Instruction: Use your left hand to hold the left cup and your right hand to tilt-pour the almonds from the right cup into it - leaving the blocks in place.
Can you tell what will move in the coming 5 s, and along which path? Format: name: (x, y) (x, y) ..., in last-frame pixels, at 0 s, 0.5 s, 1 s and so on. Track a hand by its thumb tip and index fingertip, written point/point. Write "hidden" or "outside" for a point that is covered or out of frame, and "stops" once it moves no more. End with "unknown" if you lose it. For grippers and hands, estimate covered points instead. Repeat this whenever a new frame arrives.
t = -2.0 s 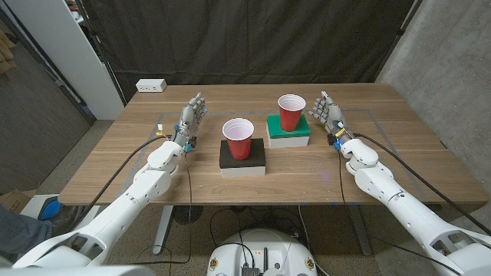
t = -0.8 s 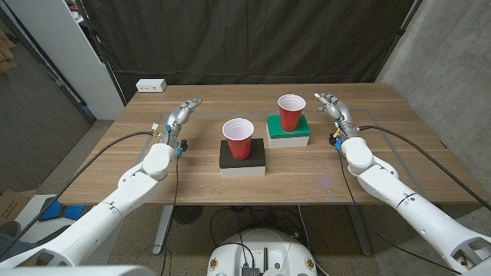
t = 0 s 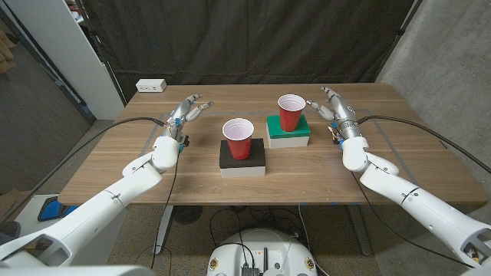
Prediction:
left robot hand: (213, 103)/(202, 95) (214, 105)/(203, 96) (215, 108)/(203, 99) (214, 112)/(203, 102) (214, 116)/(203, 105) (215, 121)/(204, 108) (216, 126)/(205, 111) (218, 131)/(206, 115) (219, 138)/(208, 118) (218, 142)/(208, 122) (222, 146)/(213, 125)
right robot hand: (307, 102)/(321, 88) (304, 107)/(318, 92) (303, 108)/(318, 93) (302, 109)/(318, 94) (302, 109)/(318, 94) stops

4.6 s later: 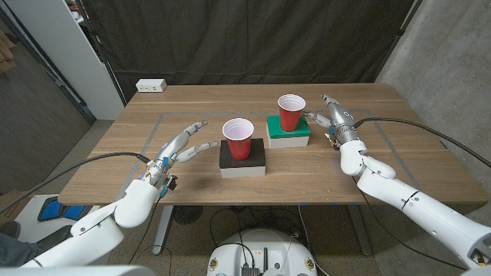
left robot hand: (218, 143)/(208, 123) (223, 147)/(214, 125) (228, 150)/(220, 128) (233, 151)/(224, 129) (237, 151)/(227, 130) (242, 151)/(230, 131) (247, 149)/(234, 131) (248, 148)/(236, 131) (246, 145)/(234, 130) stops

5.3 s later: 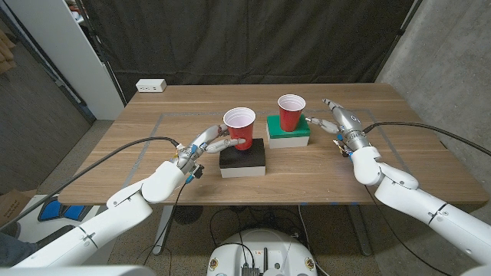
right robot hand: (305, 118)/(322, 100) (302, 120)/(318, 101) (297, 120)/(312, 100) (293, 120)/(306, 100) (289, 122)/(303, 102) (285, 121)/(300, 103) (284, 119)/(299, 103) (282, 118)/(297, 103) (283, 119)/(298, 105) (285, 117)/(300, 103) (287, 109)/(302, 96)

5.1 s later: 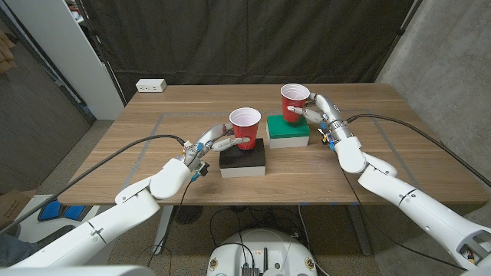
red plastic cup: (294, 102) (296, 97) (298, 97) (301, 98) (303, 100) (304, 103) (303, 106) (301, 109) (294, 111) (290, 113) (289, 116)
right robot hand: (288, 107)/(303, 94) (290, 102)/(305, 90) (292, 102)/(308, 90) (294, 103)/(311, 91) (296, 106)/(312, 93) (296, 109)/(314, 96) (296, 113)/(314, 99) (292, 117)/(311, 102) (287, 119)/(306, 104) (283, 121)/(302, 106) (282, 123)/(300, 107)

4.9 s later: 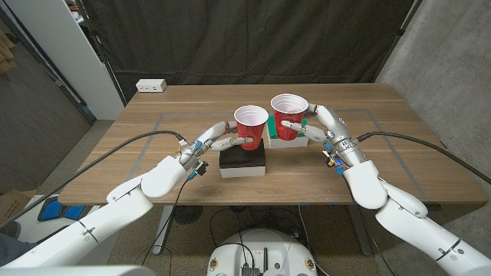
red plastic cup: (250, 126) (253, 127) (255, 128) (256, 128) (257, 127) (258, 128) (259, 127) (259, 126) stops
red plastic cup: (289, 116) (289, 116) (288, 115) (288, 114) (288, 113) (289, 110) (289, 106) (287, 104) (284, 103) (281, 101) (278, 97)
right robot hand: (282, 123)/(300, 107) (282, 124)/(299, 107) (282, 123)/(299, 105) (282, 123)/(298, 103) (282, 122)/(298, 101) (284, 121)/(298, 97) (286, 119)/(297, 94) (286, 117)/(294, 91) (287, 116)/(290, 89) (287, 114)/(287, 86) (286, 110)/(281, 83)

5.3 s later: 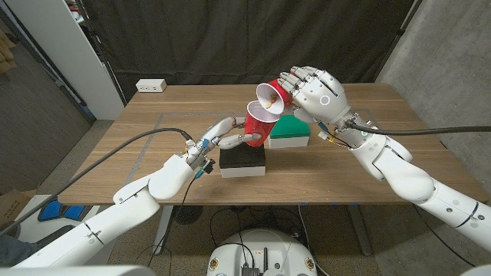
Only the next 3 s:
red plastic cup: (261, 123) (259, 123) (258, 121) (255, 118) stops
red plastic cup: (276, 95) (278, 87) (279, 81) (280, 77) (280, 74) stops
right robot hand: (285, 108)/(278, 81) (285, 102)/(275, 78) (286, 98)/(272, 74) (287, 94)/(272, 72) (286, 92)/(271, 70) stops

